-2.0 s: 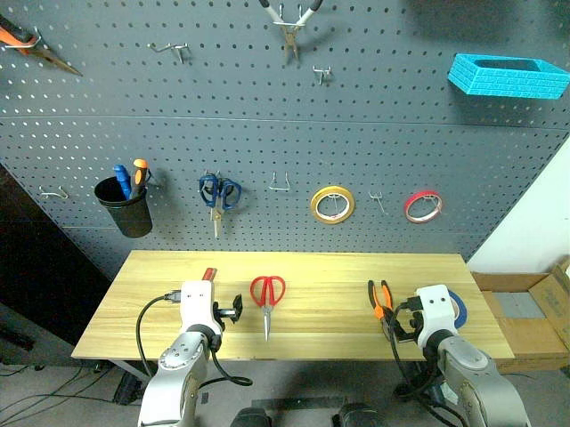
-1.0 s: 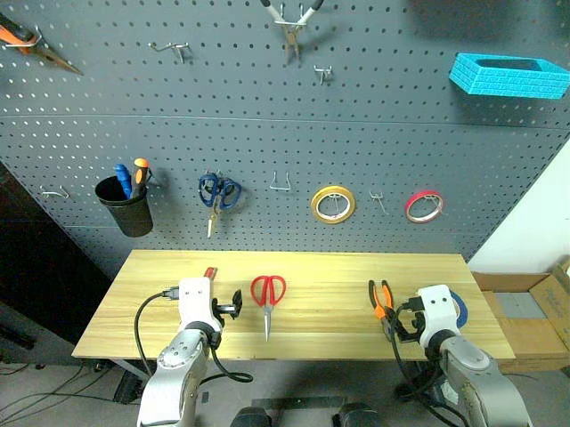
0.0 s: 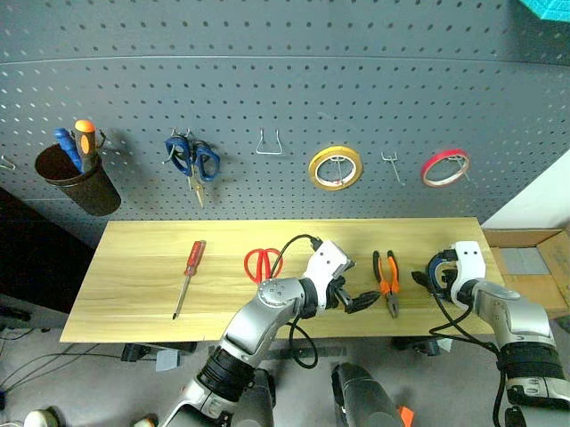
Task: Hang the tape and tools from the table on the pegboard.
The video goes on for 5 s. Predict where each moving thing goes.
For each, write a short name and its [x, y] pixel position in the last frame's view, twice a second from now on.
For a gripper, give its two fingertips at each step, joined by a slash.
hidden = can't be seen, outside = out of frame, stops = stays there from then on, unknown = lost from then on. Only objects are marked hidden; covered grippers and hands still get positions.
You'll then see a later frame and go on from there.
blue tape roll: [449, 272] [449, 270] [446, 270] [447, 253] [421, 200] [394, 185] [383, 196] [381, 191] [393, 176] [395, 171] [397, 170]
orange and black pliers: [387, 282] [389, 278] [387, 278] [389, 284] [380, 294] [381, 296] [382, 296] [382, 290] [388, 281] [389, 277] [389, 276]
red-handled scissors: [263, 276] [263, 270] [261, 270] [264, 278] [264, 291] [265, 294] [266, 292] [264, 286] [265, 273] [264, 269] [264, 267]
red-handled screwdriver: [190, 275] [188, 268] [186, 270] [192, 277] [195, 286] [195, 289] [197, 286] [195, 282] [193, 270] [191, 265] [190, 264]
left gripper: [354, 263]/[381, 294] [362, 269]/[389, 302] [364, 267]/[393, 300] [333, 246]/[359, 280] [314, 213]/[347, 239] [315, 197]/[349, 222] [313, 206]/[346, 231] [309, 256]/[339, 281] [308, 273]/[339, 297] [301, 273]/[334, 294] [300, 269]/[333, 289]
right gripper: [412, 274]/[449, 270] [416, 274]/[452, 270] [433, 275]/[444, 273] [430, 265]/[440, 262] [388, 221]/[400, 212] [368, 206]/[379, 196] [362, 221]/[379, 212] [367, 252]/[399, 242] [376, 256]/[411, 250] [374, 266]/[406, 262] [380, 267]/[399, 264]

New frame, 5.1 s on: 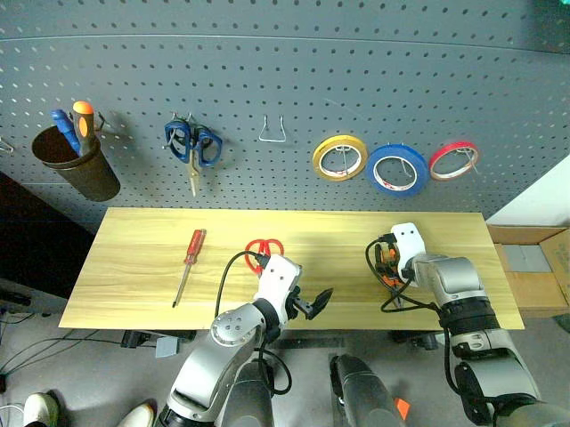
blue tape roll: [397, 170] [395, 175] [415, 201] [413, 201] [420, 190] [419, 184] [415, 182] stops
orange and black pliers: [389, 276] [336, 250] [288, 114] [285, 102] [295, 83] [310, 95] [321, 121] [317, 85] [313, 49] [302, 82] [298, 116]
red-handled scissors: [264, 267] [265, 270] [283, 280] [283, 280] [285, 270] [283, 266] [281, 266] stops
red-handled screwdriver: [190, 263] [191, 267] [209, 265] [209, 265] [208, 255] [206, 253] [204, 254] stops
left gripper: [300, 268]/[333, 288] [278, 269]/[313, 291] [248, 203]/[291, 215] [260, 177]/[302, 188] [264, 175]/[305, 186] [264, 178]/[305, 190] [261, 181]/[302, 193] [260, 180]/[301, 193] [260, 179]/[301, 192] [258, 179]/[300, 192] [255, 188]/[297, 200]
right gripper: [381, 267]/[398, 264] [321, 244]/[346, 231] [268, 114]/[303, 93] [266, 100]/[300, 88] [275, 82]/[311, 66] [291, 94]/[328, 77] [303, 118]/[338, 104] [297, 81]/[338, 68] [290, 43]/[337, 32] [279, 82]/[321, 69] [282, 121]/[326, 108]

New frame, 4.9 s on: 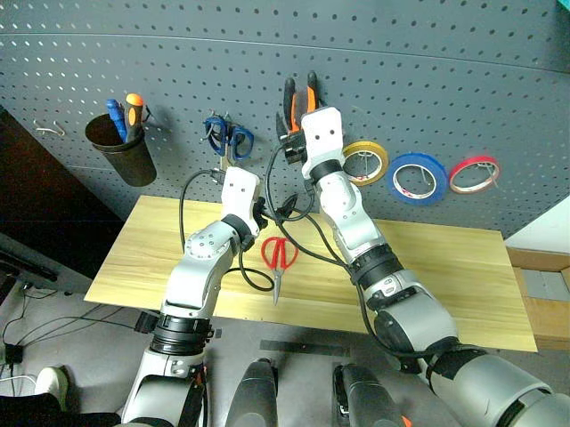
blue tape roll: [416, 179] [410, 177] [403, 175] [392, 171] [394, 171] [396, 171] [398, 172] stops
orange and black pliers: [300, 116] [291, 117] [285, 117] [273, 116] [275, 115] [277, 115] [280, 115] stops
red-handled scissors: [278, 265] [275, 266] [272, 266] [262, 266] [260, 265] [256, 264] [252, 262] stops
red-handled screwdriver: [201, 254] [203, 258] [199, 260] [191, 261] [192, 260] [193, 259] stops
left gripper: [256, 181]/[297, 194] [253, 216]/[294, 224] [244, 255]/[281, 262] [237, 279]/[278, 288] [239, 279]/[269, 287] [239, 280]/[258, 285] [239, 280]/[246, 283] [227, 271]/[251, 279] [236, 274]/[248, 281] stops
right gripper: [277, 113]/[321, 101] [305, 154]/[347, 133] [304, 254]/[329, 217] [298, 309]/[313, 264] [295, 306]/[308, 262] [293, 301]/[305, 256] [290, 295]/[303, 251] [289, 293]/[302, 249] stops

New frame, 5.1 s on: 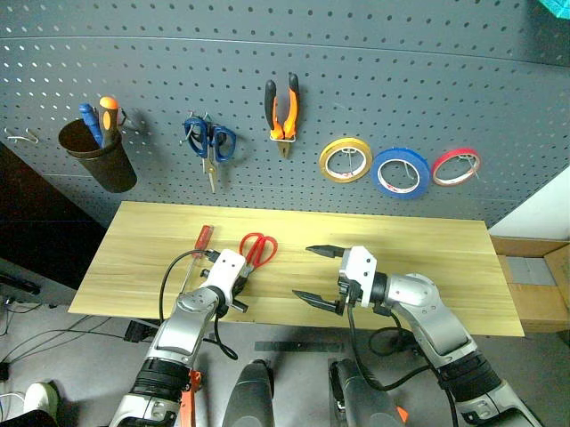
blue tape roll: [401, 173] [401, 173] [403, 175] [403, 178] [403, 184] [403, 186] [401, 188] [399, 189] stops
orange and black pliers: [283, 115] [284, 115] [286, 116] [288, 119] [294, 127] [295, 131] [294, 133] [293, 134] stops
red-handled scissors: [251, 258] [251, 258] [250, 257] [250, 253] [240, 244] [230, 229] [226, 206] [222, 183] [220, 172] [216, 171] [215, 170]
red-handled screwdriver: [197, 257] [197, 257] [198, 257] [200, 259] [204, 261] [205, 263] stops
left gripper: [240, 275]/[246, 278] [240, 275]/[246, 278] [240, 273]/[246, 276] [239, 270]/[245, 273] [232, 264]/[238, 266] [223, 252]/[230, 254] [220, 229]/[227, 230] [217, 205]/[224, 207] [216, 193]/[222, 195] [214, 192]/[220, 194] [207, 194]/[221, 196]
right gripper: [292, 290]/[305, 248] [294, 285]/[308, 244] [295, 277]/[311, 236] [294, 274]/[312, 234] [292, 264]/[313, 225] [290, 249]/[316, 211] [292, 232]/[321, 196] [293, 216]/[325, 180] [294, 209]/[327, 174] stops

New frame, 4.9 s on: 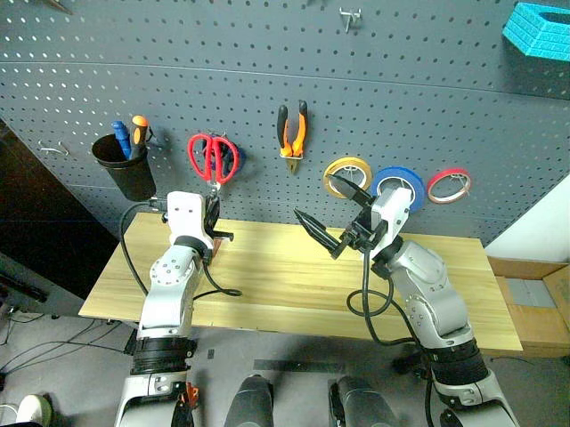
blue tape roll: [397, 190] [396, 190] [399, 189] [402, 183] [405, 174] [407, 165] [407, 165] [409, 163] stops
orange and black pliers: [291, 137] [290, 137] [294, 135] [292, 126] [289, 114] [282, 102] [281, 101] [281, 99] stops
red-handled scissors: [214, 170] [219, 170] [222, 167] [220, 162] [213, 152] [200, 144] [192, 142] [197, 140] [195, 139] stops
red-handled screwdriver: [205, 267] [205, 267] [205, 266] [202, 261] [198, 256] [195, 243] [194, 242] [194, 240] stops
left gripper: [212, 191]/[218, 193] [189, 206]/[234, 208] [178, 241]/[222, 245] [170, 250]/[214, 255] [184, 259]/[226, 264] [182, 243]/[223, 248] [177, 249]/[218, 255] [173, 243]/[212, 250] [176, 226]/[212, 233] [185, 222]/[218, 230] [187, 222]/[220, 230]
right gripper: [295, 210]/[328, 174] [295, 212]/[327, 176] [282, 236]/[312, 199] [275, 252]/[300, 213] [272, 265]/[292, 222] [266, 261]/[287, 219] [265, 256]/[286, 216] [267, 251]/[289, 212] [266, 244]/[289, 206] [266, 244]/[289, 206] [271, 230]/[297, 192]

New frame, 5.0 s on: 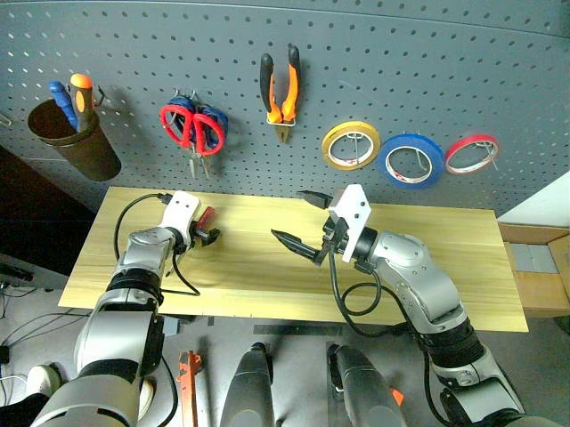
blue tape roll: [411, 160] [411, 160] [412, 164] [416, 180] [414, 195] [413, 204] [414, 207] [414, 209] [413, 209] [412, 200] [409, 192]
orange and black pliers: [281, 94] [281, 94] [285, 97] [304, 115] [312, 136] [316, 148] [318, 150] [319, 153] [317, 152] [311, 143] [301, 133]
red-handled scissors: [193, 137] [190, 136] [200, 138] [225, 147] [238, 162] [245, 171] [248, 173] [251, 174] [249, 174] [244, 168] [229, 162]
red-handled screwdriver: [191, 238] [192, 239] [191, 243] [190, 247] [159, 211] [122, 140] [117, 104] [112, 68] [117, 55] [114, 72] [113, 84]
left gripper: [187, 222]/[220, 230] [197, 225]/[208, 230] [195, 228]/[205, 232] [190, 232]/[201, 234] [155, 193]/[169, 194] [107, 121]/[129, 123] [104, 89]/[123, 89] [101, 57]/[118, 55] [110, 43]/[124, 40] [107, 56]/[120, 54] [106, 69]/[119, 66]
right gripper: [271, 230]/[297, 192] [271, 233]/[297, 195] [269, 233]/[294, 196] [263, 222]/[293, 185] [262, 207]/[294, 170] [260, 192]/[295, 156] [259, 187]/[295, 151] [258, 182]/[295, 146] [257, 179]/[295, 143] [259, 177]/[295, 143] [261, 173]/[297, 140]

